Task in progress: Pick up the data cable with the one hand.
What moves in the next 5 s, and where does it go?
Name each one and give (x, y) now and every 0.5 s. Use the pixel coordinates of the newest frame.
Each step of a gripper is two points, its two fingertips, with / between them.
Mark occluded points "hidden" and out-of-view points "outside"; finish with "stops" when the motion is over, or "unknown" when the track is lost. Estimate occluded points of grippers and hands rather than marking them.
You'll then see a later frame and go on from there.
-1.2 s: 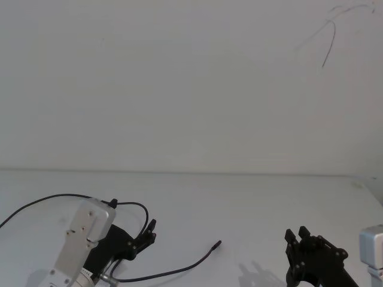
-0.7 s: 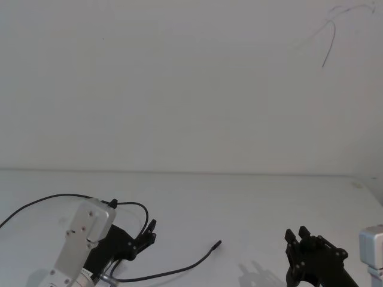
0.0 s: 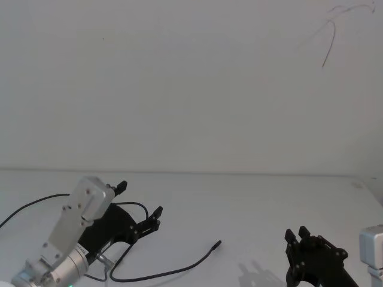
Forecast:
black data cable: (119, 236) (119, 236) (119, 236) (119, 236) (119, 236) (119, 236) (118, 234) (116, 231) (118, 230) (120, 229) (122, 227)
left gripper: (126, 182)/(161, 207) (138, 190)/(166, 222) (145, 208)/(169, 242) (151, 226)/(171, 263) (158, 242)/(175, 279) (166, 244)/(182, 280) (175, 248)/(185, 270) (178, 254)/(182, 262) (178, 254)/(179, 259) (171, 245)/(173, 249) (165, 235)/(166, 239)

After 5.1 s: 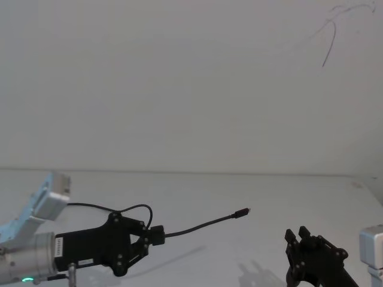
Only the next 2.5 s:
black electric screwdriver: (301, 265) (305, 248) (308, 225) (296, 190) (283, 179) (272, 178)
left gripper: (164, 233)/(165, 237) (153, 234)/(154, 237) (144, 234)/(145, 238) stops
right gripper: (288, 230)/(302, 227) (294, 214)/(308, 211) (299, 192)/(314, 190) (290, 155)/(306, 153) (280, 143)/(295, 141) (268, 141)/(283, 139)

